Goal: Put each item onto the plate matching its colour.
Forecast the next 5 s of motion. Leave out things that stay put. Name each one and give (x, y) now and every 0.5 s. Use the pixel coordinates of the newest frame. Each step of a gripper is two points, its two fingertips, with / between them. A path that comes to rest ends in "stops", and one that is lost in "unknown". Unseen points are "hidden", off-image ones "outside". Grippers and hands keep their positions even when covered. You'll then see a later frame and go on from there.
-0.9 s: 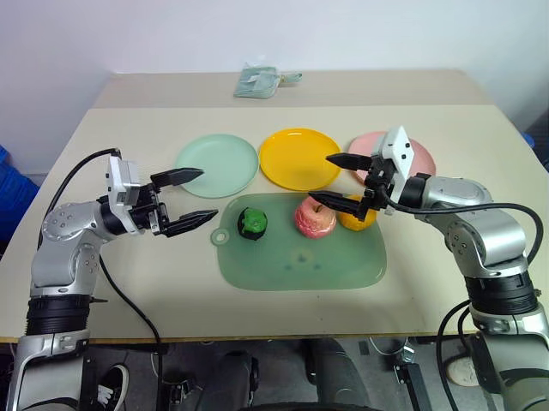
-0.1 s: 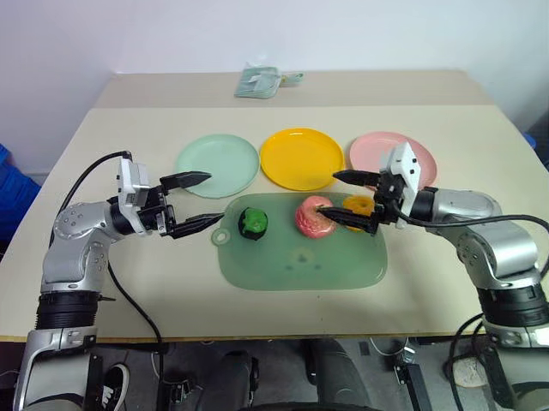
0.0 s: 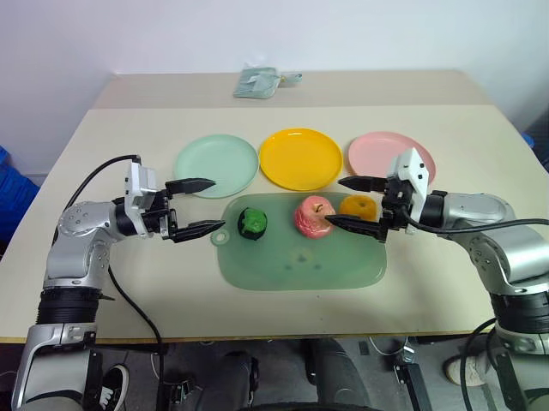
dark mangosteen with green top: (252, 223) (252, 223) (254, 223) (210, 156) (196, 140) (196, 149) stops
pink-red apple: (315, 217) (315, 217) (315, 217) (315, 217) (315, 217) (315, 216) (321, 202) (351, 148) (386, 153) (377, 137) (377, 137)
left gripper: (216, 182)/(226, 222) (243, 194)/(249, 233) (259, 208)/(263, 238) (205, 149)/(225, 162) (197, 120)/(225, 135) (230, 161)/(240, 195) (229, 185)/(235, 223) (229, 171)/(239, 208) (232, 171)/(242, 209) stops
right gripper: (337, 181)/(324, 217) (337, 190)/(325, 229) (337, 185)/(324, 224) (344, 144)/(322, 179) (341, 144)/(318, 179) (330, 178)/(313, 213) (324, 183)/(308, 214) (355, 134)/(337, 155) (382, 151)/(366, 165) (347, 191)/(332, 222) (347, 187)/(332, 219)

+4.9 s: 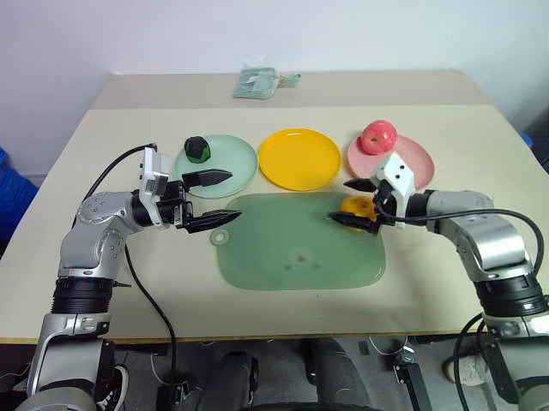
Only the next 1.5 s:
yellow-orange tangerine: (357, 212) (358, 214) (330, 152) (296, 157)
left gripper: (233, 175)/(242, 212) (233, 176)/(242, 214) (231, 173)/(241, 211) (216, 166)/(234, 201)
right gripper: (343, 183)/(328, 215) (365, 202)/(350, 233) (338, 145)/(316, 167) (307, 139)/(284, 159)

